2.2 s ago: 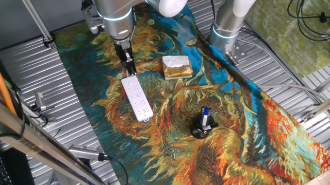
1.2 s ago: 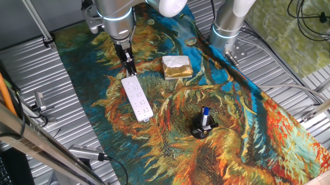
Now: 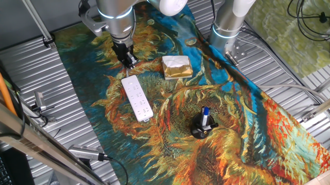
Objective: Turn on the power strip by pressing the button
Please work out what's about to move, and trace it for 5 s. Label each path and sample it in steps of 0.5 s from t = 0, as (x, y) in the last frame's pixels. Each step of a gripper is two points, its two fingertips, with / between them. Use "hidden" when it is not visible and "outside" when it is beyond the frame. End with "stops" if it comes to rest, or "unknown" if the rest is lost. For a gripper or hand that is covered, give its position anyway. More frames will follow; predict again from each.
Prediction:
gripper: (130, 71)/(125, 66) (127, 68)/(127, 68) (126, 66)/(126, 66) (122, 68)/(122, 68) (120, 72)/(120, 72) (120, 76)/(120, 76) (122, 79)/(122, 79) stops

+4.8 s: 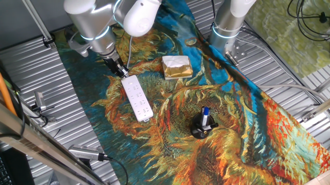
gripper: (123, 79)/(123, 79) (126, 82)/(126, 82) (127, 82)/(127, 82) (129, 81)/(129, 81) (129, 80)/(129, 80) (129, 81)/(129, 81) (130, 81)/(130, 81) stops

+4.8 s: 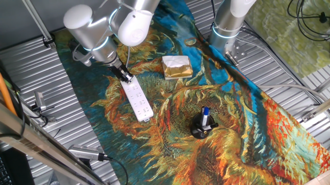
gripper: (129, 83)/(129, 83) (130, 83)/(130, 83) (130, 83)/(130, 83) (131, 83)/(131, 83) (131, 83)/(131, 83) (131, 83)/(131, 83) (131, 83)/(131, 83) (136, 85)/(131, 81) stops

